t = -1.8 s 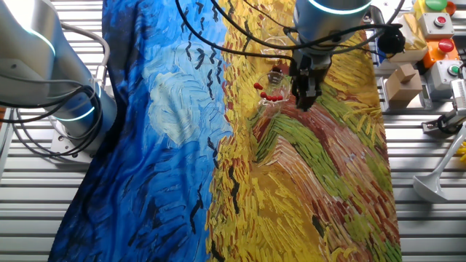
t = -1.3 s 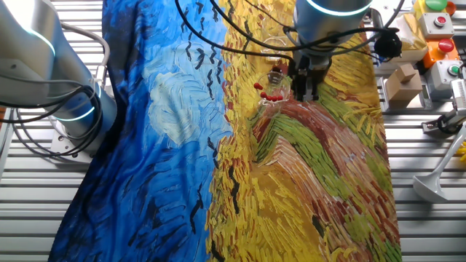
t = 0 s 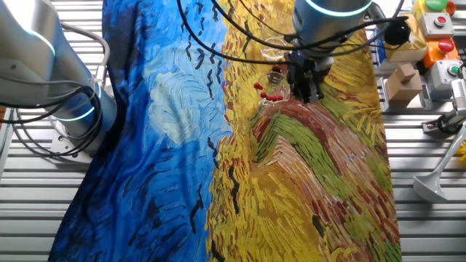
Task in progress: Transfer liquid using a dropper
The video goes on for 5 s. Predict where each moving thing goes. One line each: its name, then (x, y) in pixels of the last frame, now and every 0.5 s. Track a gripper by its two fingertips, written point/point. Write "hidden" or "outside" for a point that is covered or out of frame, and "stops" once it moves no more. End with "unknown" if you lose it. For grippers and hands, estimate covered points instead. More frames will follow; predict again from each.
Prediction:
gripper: (295, 98)/(295, 98) (302, 110)/(302, 110) (304, 115)/(304, 115) (305, 115)/(305, 115) (304, 115)/(304, 115) (283, 100)/(283, 100) (268, 92)/(268, 92) (270, 92)/(270, 92) (261, 88)/(261, 88) (252, 80)/(260, 93) (250, 76)/(258, 89)

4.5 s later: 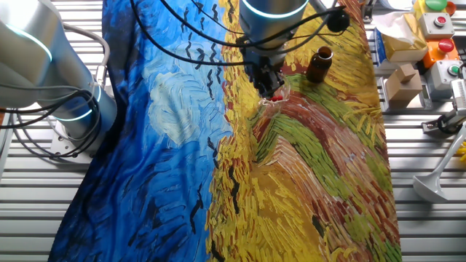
dropper with red bulb: (259, 88) (259, 88) (259, 88) (260, 88) (261, 89) (262, 89) (262, 89) (263, 88) (265, 84) (268, 78) (270, 72)
gripper: (254, 83)/(260, 92) (251, 77)/(258, 90) (251, 76)/(257, 86) (253, 80)/(256, 86) (253, 81)/(257, 87) (255, 80)/(259, 87) (256, 80)/(259, 87) (258, 83)/(258, 83) (258, 77)/(258, 77) (259, 66)/(259, 67) (264, 61)/(264, 61)

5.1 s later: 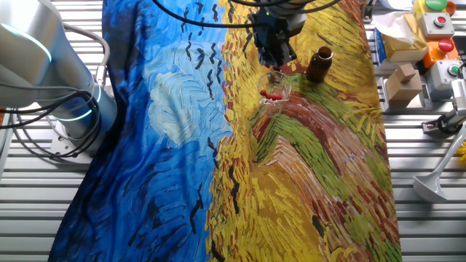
dropper with red bulb: (271, 71) (272, 71) (272, 70) (272, 69) (273, 62) (274, 55) (274, 50) stops
gripper: (263, 60)/(263, 61) (264, 61)/(264, 61) (264, 60)/(264, 61) (263, 61)/(263, 61) (264, 61)/(264, 61) (260, 49)/(260, 49) (273, 42)/(273, 43) stops

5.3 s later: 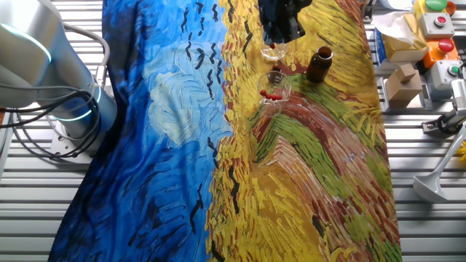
dropper with red bulb: (272, 47) (293, 38) (306, 33) (309, 32) (313, 29) (317, 25) (317, 28) (317, 31) (317, 32) (317, 34) (316, 38)
gripper: (268, 40)/(268, 40) (294, 29)/(294, 29) (305, 27)/(306, 28) (306, 27)/(306, 27) (307, 25)/(307, 26) (313, 19)/(313, 19) (314, 22)/(314, 22) (315, 25)/(315, 25) (314, 26)/(315, 27) (315, 31)/(315, 31) (314, 34)/(314, 35)

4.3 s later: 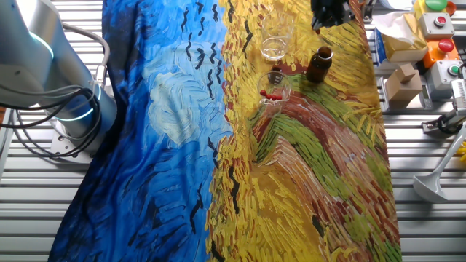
dropper with red bulb: (317, 33) (317, 37) (316, 41) (315, 44) (314, 46) (314, 48) (314, 48) (314, 48) (316, 47) (319, 47) (321, 47)
gripper: (315, 28)/(315, 29) (314, 33)/(315, 33) (314, 37)/(314, 37) (312, 39)/(312, 40) (311, 42)/(312, 42) (311, 43)/(311, 43) (310, 44)/(310, 44) (311, 44)/(311, 44) (315, 42)/(316, 42) (317, 42)/(318, 42) (319, 43)/(319, 44)

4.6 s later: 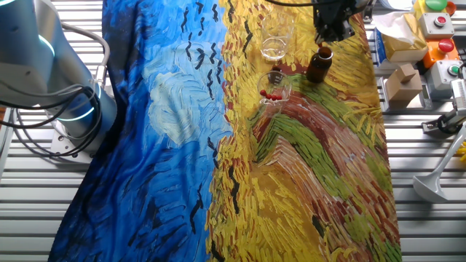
gripper: (318, 42)/(318, 43) (319, 44)/(320, 44) (321, 46)/(321, 47) (325, 47)/(326, 47) (325, 47)/(325, 48) (325, 47)/(325, 48) (323, 45)/(327, 50) (324, 43)/(328, 49) (319, 46)/(324, 52) (319, 46)/(324, 52) (316, 44)/(325, 56)

